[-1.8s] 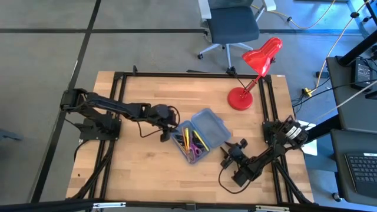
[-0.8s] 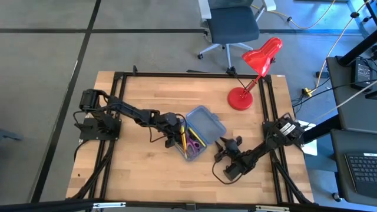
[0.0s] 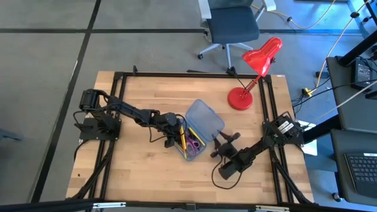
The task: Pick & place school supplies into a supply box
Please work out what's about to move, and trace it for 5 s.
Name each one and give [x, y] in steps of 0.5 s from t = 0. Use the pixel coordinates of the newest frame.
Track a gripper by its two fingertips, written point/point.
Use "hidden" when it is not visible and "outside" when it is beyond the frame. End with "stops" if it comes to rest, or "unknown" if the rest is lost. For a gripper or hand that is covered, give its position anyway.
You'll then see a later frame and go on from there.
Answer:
blue plastic supply box: [197, 131] [192, 133] [184, 138] [177, 144] [175, 143] [174, 143] [174, 143] [175, 143] [173, 144] stops
robot's left gripper: [180, 135]/[180, 139] [180, 134]/[180, 139] [180, 134]/[180, 139] [180, 134]/[180, 139] [177, 135]/[177, 140] [161, 125]/[162, 130] [159, 130]/[160, 135] [164, 132]/[165, 136] [162, 137]/[163, 141] [160, 134]/[160, 138] [161, 133]/[162, 137]
robot's right gripper: [212, 134]/[216, 130] [210, 134]/[215, 130] [197, 147]/[200, 142] [193, 152]/[194, 146] [192, 152]/[193, 146] [189, 150]/[191, 144] [185, 148]/[186, 142] [180, 143]/[182, 136] [174, 146]/[175, 139] stops

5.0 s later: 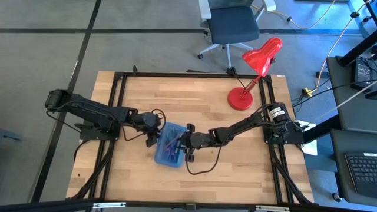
robot's left gripper: [161, 133]/[162, 137] [161, 132]/[162, 137] [154, 129]/[156, 136] [153, 132]/[154, 139] [156, 133]/[158, 140] [158, 140]/[160, 147] [159, 141]/[161, 148] [159, 139]/[161, 146] [163, 132]/[163, 140] [162, 128]/[160, 136] [154, 119]/[151, 127]
robot's right gripper: [176, 146]/[176, 140] [176, 146]/[176, 140] [177, 146]/[177, 140] [175, 146]/[175, 139] [173, 145]/[174, 138] [174, 146]/[175, 140] [175, 146]/[175, 140] [175, 146]/[175, 140] [179, 148]/[179, 141] [198, 143]/[198, 137] [216, 134]/[216, 128]

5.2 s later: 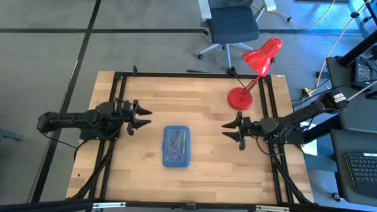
robot's left gripper: [153, 114]/[151, 122] [151, 107]/[151, 114] stops
robot's right gripper: [221, 133]/[220, 127] [228, 127]/[228, 121] [228, 126]/[228, 120] [230, 122]/[231, 116] [235, 123]/[236, 117] stops

